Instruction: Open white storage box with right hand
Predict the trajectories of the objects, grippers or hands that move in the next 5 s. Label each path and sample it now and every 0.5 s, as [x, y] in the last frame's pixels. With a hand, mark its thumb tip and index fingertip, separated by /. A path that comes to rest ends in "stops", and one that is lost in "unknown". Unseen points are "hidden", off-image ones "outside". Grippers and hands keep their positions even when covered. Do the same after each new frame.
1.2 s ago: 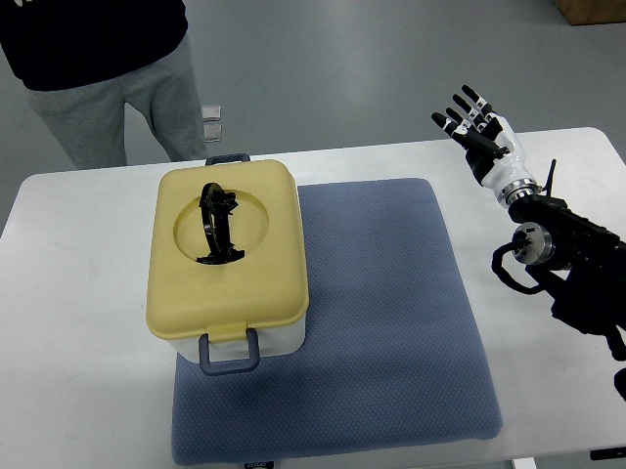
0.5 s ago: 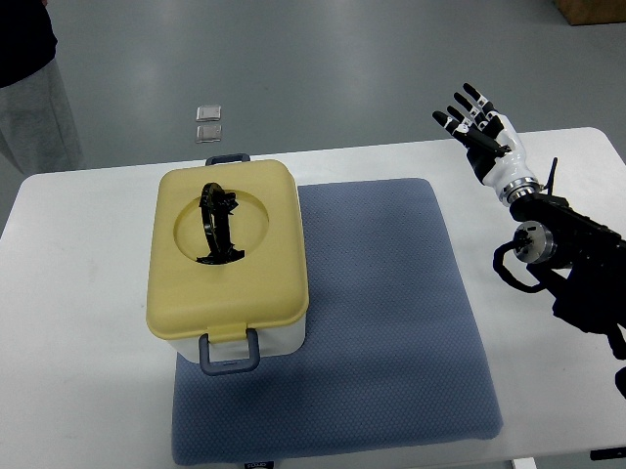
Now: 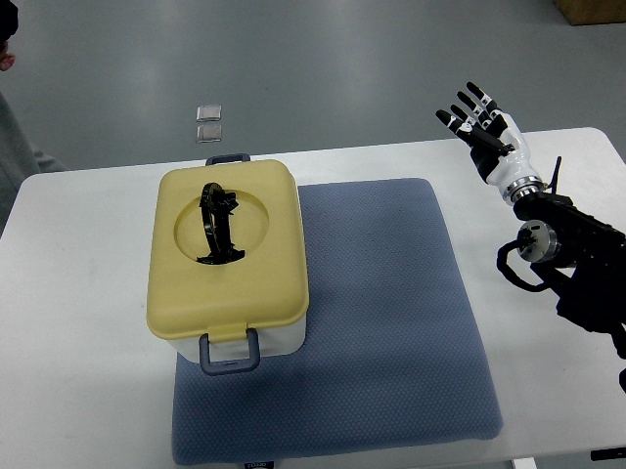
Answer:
yellow box lid with black handle: [227, 248] [227, 248] [227, 248] [227, 248] [227, 248] [227, 248] [227, 248] [227, 248] [223, 250] [222, 241] [228, 212]
white and black robot hand: [451, 125]/[437, 112] [430, 95]/[432, 79] [393, 78]/[399, 45] [320, 126]/[269, 45] [263, 187]/[171, 136] [243, 232]/[144, 207] [236, 233]/[140, 217] [232, 233]/[154, 229] [227, 225]/[173, 224] [229, 207]/[191, 206] [243, 173]/[209, 170]

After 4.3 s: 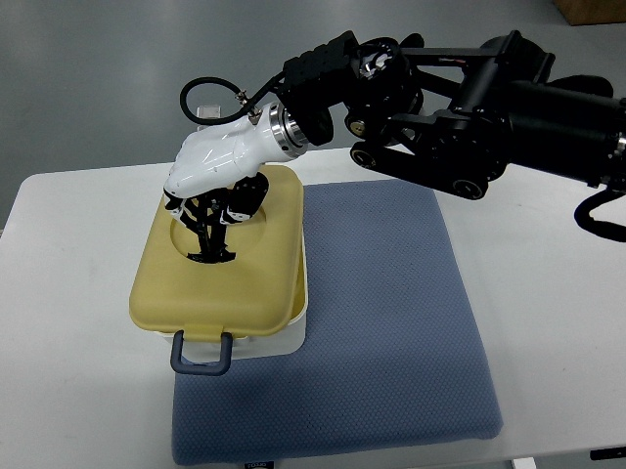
yellow box lid with black handle: [220, 252] [226, 222] [236, 194] [319, 181] [402, 169] [424, 210] [383, 235] [379, 253] stops
white and black robot hand: [224, 220]/[184, 219] [238, 185]/[202, 183] [256, 152]/[224, 148] [341, 146]/[313, 140] [426, 141]/[402, 132] [443, 181]/[419, 172] [399, 206]/[374, 205] [389, 236]/[361, 230] [391, 239]/[330, 193] [363, 158]/[331, 83] [418, 109]/[432, 83]

